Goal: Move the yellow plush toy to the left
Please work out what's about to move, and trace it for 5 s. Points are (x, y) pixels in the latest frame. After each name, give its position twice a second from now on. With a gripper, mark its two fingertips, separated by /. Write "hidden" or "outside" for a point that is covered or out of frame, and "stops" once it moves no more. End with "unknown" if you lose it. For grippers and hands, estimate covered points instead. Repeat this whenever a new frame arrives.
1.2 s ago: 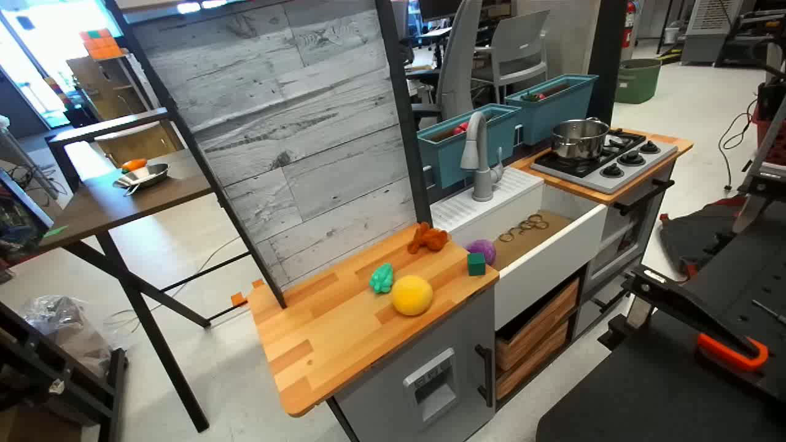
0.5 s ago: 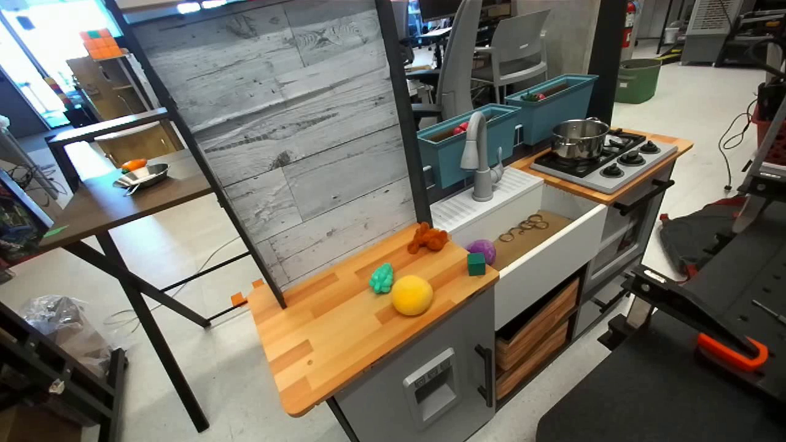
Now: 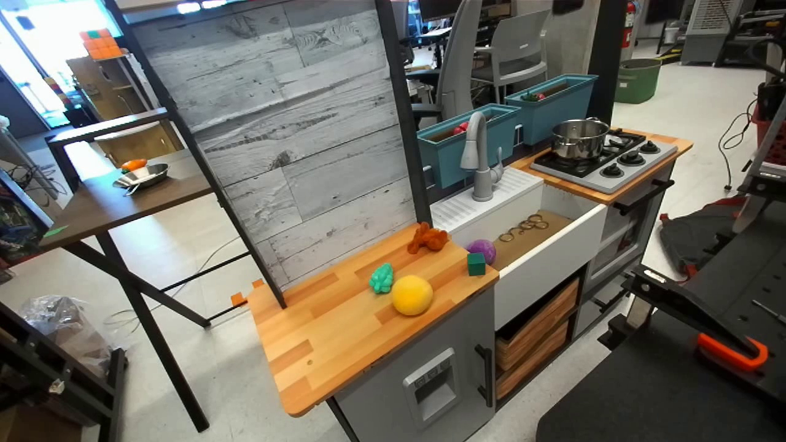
yellow plush ball: (411, 295) (411, 295) (411, 295) (411, 295) (411, 295) (407, 294) (403, 293) (344, 299) (339, 313) (337, 328) (335, 343)
gripper: (657, 23)/(570, 16) (538, 149)/(470, 164) (483, 215)/(426, 239) (435, 246)/(384, 269) (428, 273)/(381, 298) (427, 287)/(388, 311) (412, 294)/(394, 305) (354, 299)/(340, 307) (348, 328)/(333, 337) (353, 345)/(339, 354) (355, 333)/(318, 356)

